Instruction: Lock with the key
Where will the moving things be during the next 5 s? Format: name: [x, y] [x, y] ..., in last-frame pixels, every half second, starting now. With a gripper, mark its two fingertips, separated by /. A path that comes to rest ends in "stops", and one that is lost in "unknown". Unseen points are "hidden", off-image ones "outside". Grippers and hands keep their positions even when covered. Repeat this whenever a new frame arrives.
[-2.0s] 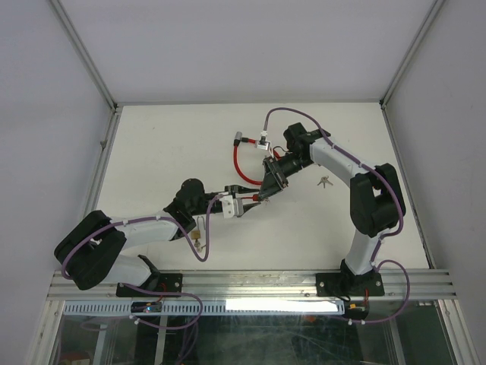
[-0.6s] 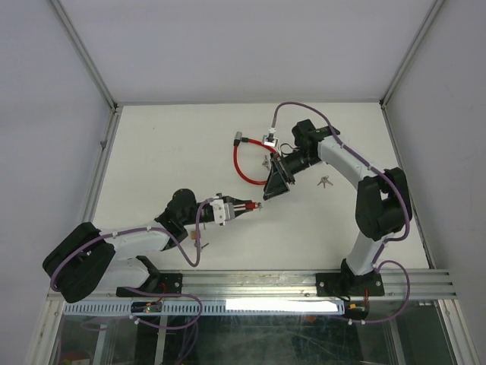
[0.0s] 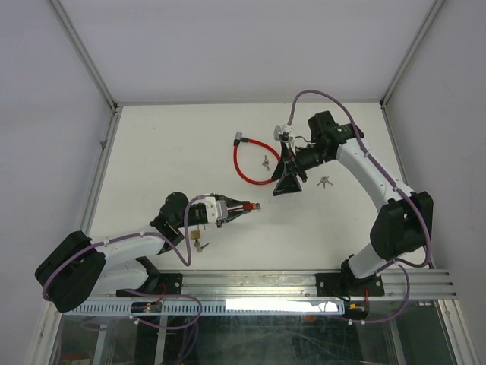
robot's right gripper: [274, 193]/[272, 179] [279, 203]/[271, 176] [281, 213]/[271, 186] [282, 213]/[273, 186] [277, 210]/[268, 190] [268, 207]/[263, 197] [266, 207]/[264, 203] [264, 204]/[264, 204] [268, 207]/[264, 197] [264, 208]/[260, 190] [261, 210]/[258, 193]

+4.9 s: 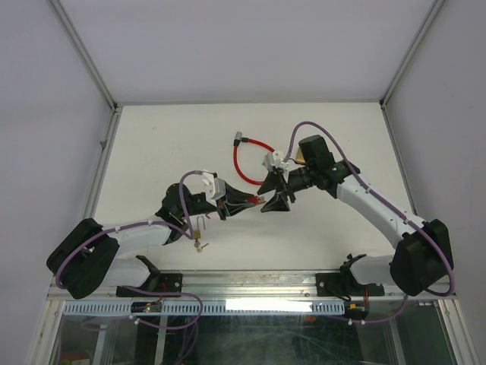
red padlock with thin cable: [253, 200] [253, 191] [255, 183] [256, 181] [257, 181] [257, 183] [261, 187] [270, 192] stops
small silver key: [262, 199] [263, 192] [266, 183] [267, 180] [267, 180] hidden hidden [284, 198] stops
robot's left gripper: [255, 198]/[256, 202] [252, 180]/[252, 182] [259, 180]/[258, 179] [261, 179]/[260, 178] [261, 179]/[260, 178] [261, 179]/[261, 178] [257, 184]/[255, 180] [236, 158]/[242, 180] [237, 176]/[250, 206] [249, 186]/[261, 213] [262, 192]/[270, 211]
robot's right gripper: [261, 210]/[257, 194] [279, 185]/[276, 159] [277, 190]/[270, 160] [262, 192]/[258, 167] [261, 189]/[258, 168] [260, 183]/[259, 176] [264, 191]/[263, 183] [276, 194]/[275, 188] stops

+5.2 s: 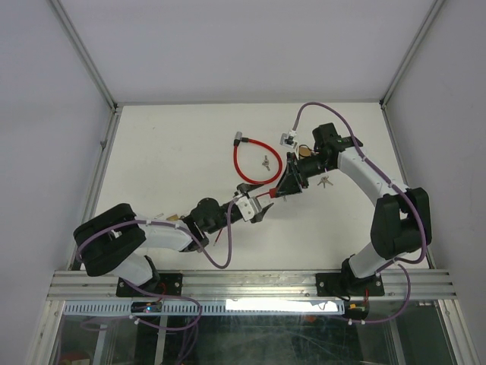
red padlock with thin cable: [270, 193] [271, 194] [271, 195] [270, 197] [267, 198] [264, 199] stops
small silver key: [285, 198] [285, 198] [285, 198] [283, 199] [278, 199] [274, 199] stops
robot's left gripper: [265, 185]/[273, 202] [270, 185]/[275, 197] [274, 191]/[276, 195] [272, 195]/[274, 198] [265, 197]/[267, 200] [263, 196]/[265, 200] [265, 200]/[267, 203] stops
robot's right gripper: [276, 194]/[276, 190] [275, 194]/[276, 190] [275, 195]/[275, 191] [275, 196]/[275, 190] [283, 191]/[282, 180] [287, 206]/[282, 177] [276, 211]/[269, 186] [276, 215]/[270, 193] [274, 205]/[270, 190] [270, 199]/[268, 191] [278, 202]/[276, 193]

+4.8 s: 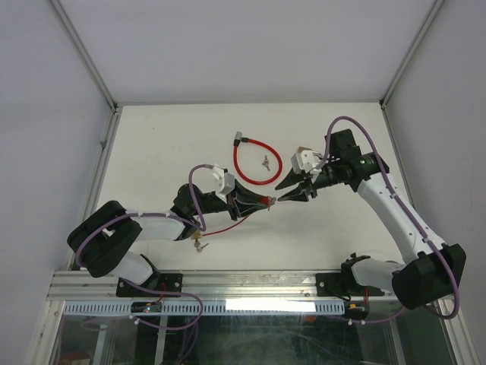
robot's right gripper: [277, 199]/[275, 189] [276, 204]/[273, 197] [274, 201]/[274, 200] [275, 208]/[271, 192] [271, 204]/[270, 195] [268, 201]/[268, 199] stops

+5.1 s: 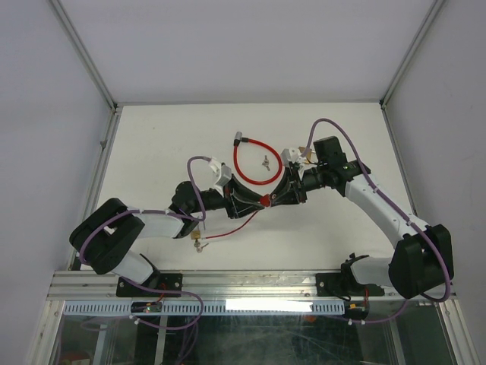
red padlock with thin cable: [264, 201] [266, 202] [266, 202] [266, 201] [266, 200] [267, 198] [269, 193] [288, 169] [291, 159] stops
small silver key: [273, 198] [273, 199] [273, 199] [273, 198] [273, 198] hidden hidden hidden [301, 149] stops
robot's left gripper: [264, 198]/[265, 205] [264, 198]/[265, 202] [265, 199]/[266, 203] [266, 200]/[266, 202] [266, 198]/[266, 200] [265, 196]/[266, 199] [244, 181]/[249, 195] [228, 183]/[237, 190] [224, 190]/[229, 188] [221, 188]/[224, 181] [229, 181]/[233, 172]
robot's right gripper: [269, 202]/[269, 199] [269, 204]/[268, 201] [269, 205]/[268, 202] [269, 207]/[267, 200] [266, 206]/[264, 200] [266, 204]/[265, 200] [273, 197]/[272, 193] [290, 173]/[291, 170] [294, 161]/[295, 158] [292, 160]/[293, 158] [289, 160]/[290, 158]

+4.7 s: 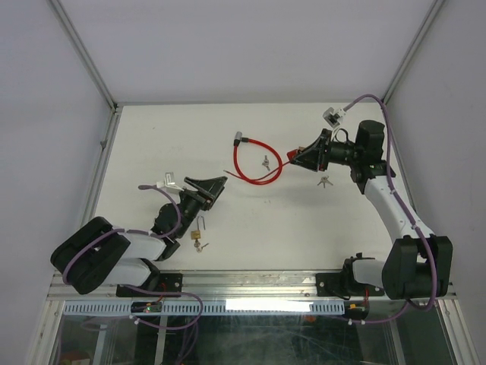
red padlock with thin cable: [291, 156] [289, 157] [288, 158] [287, 159] [287, 164] [284, 169] [281, 171] [279, 172] [279, 170] stops
small silver key: [301, 149] [299, 150] hidden hidden hidden [287, 165] [285, 166] [282, 167] hidden hidden hidden
robot's left gripper: [222, 186]/[225, 177] [230, 185]/[234, 175] [235, 181]/[237, 175] [238, 175]/[239, 173] [242, 171]/[242, 171] [253, 173]/[254, 174] [265, 184]/[266, 185] [268, 184]/[269, 185] [274, 187]/[274, 188] [278, 188]/[278, 189] [279, 189]/[280, 190]
robot's right gripper: [291, 160]/[292, 157] [289, 160]/[290, 158] [288, 162]/[290, 159] [286, 163]/[288, 160] [287, 168]/[288, 165] [282, 174]/[283, 171] [280, 176]/[280, 173] [278, 176]/[278, 174] [276, 170]/[277, 169] stops

